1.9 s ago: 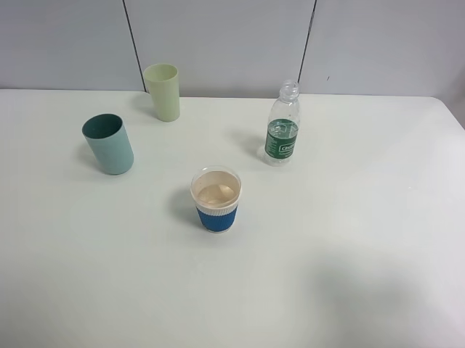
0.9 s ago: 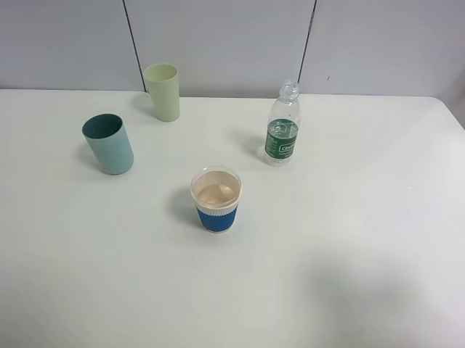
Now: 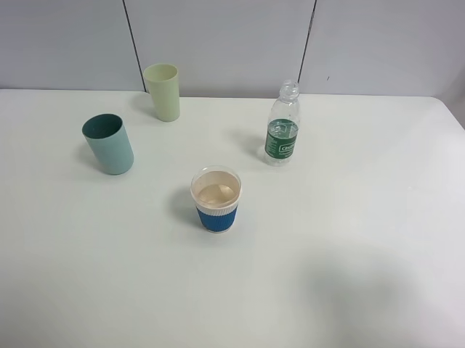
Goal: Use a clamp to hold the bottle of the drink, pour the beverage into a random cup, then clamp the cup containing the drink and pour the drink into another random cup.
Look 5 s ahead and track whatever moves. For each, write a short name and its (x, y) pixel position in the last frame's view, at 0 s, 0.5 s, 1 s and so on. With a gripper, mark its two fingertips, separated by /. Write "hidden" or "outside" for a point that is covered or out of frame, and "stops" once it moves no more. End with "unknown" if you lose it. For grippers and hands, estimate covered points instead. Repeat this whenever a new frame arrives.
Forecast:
black robot gripper: outside outside outside outside outside outside outside (41, 202)/(10, 160) (94, 227)/(60, 181) (148, 251)/(110, 201) (174, 244)/(134, 196)

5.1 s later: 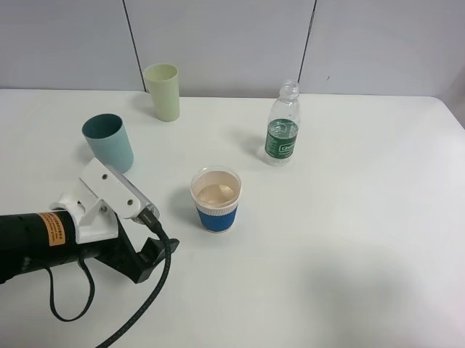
clear cup with blue sleeve: (217, 200) (217, 200) (217, 200) (217, 200) (220, 199) (224, 198) (227, 196) (230, 194) (232, 194) (231, 193) (180, 182)
black robot gripper: (179, 241)/(138, 194) (193, 234)/(151, 191) (206, 245)/(166, 198) (228, 237)/(189, 190) (247, 231)/(208, 183) (257, 229)/(218, 181) (261, 226)/(223, 179) (261, 217)/(226, 178) (256, 210)/(227, 180) (255, 209)/(226, 180) (206, 193)/(169, 175)

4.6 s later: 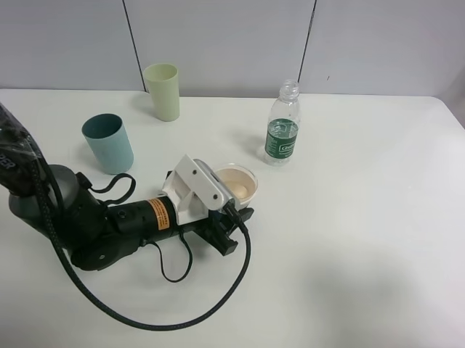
clear cup with blue sleeve: (230, 193) (168, 179) (114, 164) (79, 154) (51, 146) (32, 124) (38, 108) (45, 103) stops
black robot gripper: (254, 209)/(225, 180) (194, 189)/(155, 174) (142, 168)/(97, 164) (107, 154)/(61, 154) (80, 145)/(34, 145) (61, 121)/(16, 117) (64, 112)/(22, 96) (69, 116)/(31, 89) (69, 120)/(31, 87) (70, 124)/(31, 85) (67, 123)/(30, 81)

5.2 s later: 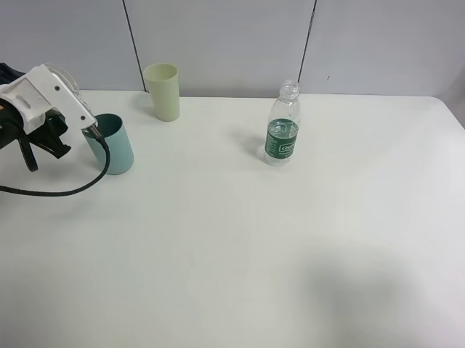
clear cup with blue sleeve: (46, 100) (45, 100) (44, 98) (43, 94) (42, 90) (44, 86) (47, 83) (48, 82) (48, 81) (51, 79) (43, 74)
black robot gripper: (66, 122)/(30, 79) (63, 124)/(30, 78) (60, 124)/(28, 74) (57, 121)/(27, 68) (56, 117)/(26, 62) (56, 113)/(32, 54) (55, 109)/(37, 49) (54, 108)/(39, 47) (55, 106)/(38, 44) (63, 105)/(37, 45) (68, 93)/(26, 59)

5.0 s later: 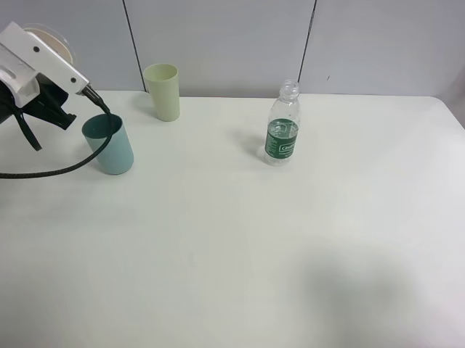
clear cup with blue sleeve: (42, 72) (57, 92) (84, 102) (108, 109) (116, 117) (124, 138) (143, 162) (153, 186) (156, 190) (157, 191) (159, 193)
black robot gripper: (67, 91)/(25, 57) (84, 108)/(37, 75) (117, 121)/(63, 82) (146, 129)/(87, 86) (157, 135)/(98, 94) (163, 153)/(105, 118) (177, 176)/(126, 144) (181, 200)/(137, 169) (184, 204)/(139, 172) (185, 206)/(140, 173) (186, 207)/(141, 174)

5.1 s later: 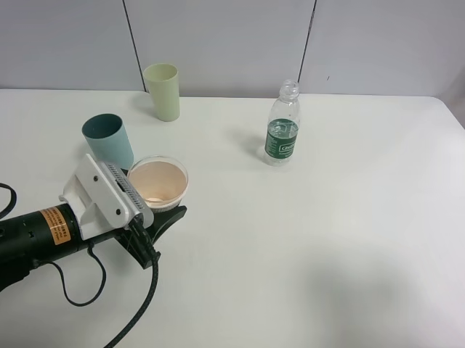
clear cup with blue sleeve: (159, 193) (164, 202) (173, 205) (188, 196) (194, 192) (191, 193) (190, 194) (186, 196) (183, 199) stops
black robot gripper: (187, 207)/(142, 175) (190, 218)/(146, 183) (198, 222)/(156, 188) (212, 212)/(173, 180) (218, 207)/(181, 176) (217, 207)/(180, 177) (215, 207)/(179, 178) (213, 212)/(174, 179) (211, 216)/(168, 180) (203, 213)/(155, 176) (168, 180)/(113, 152)

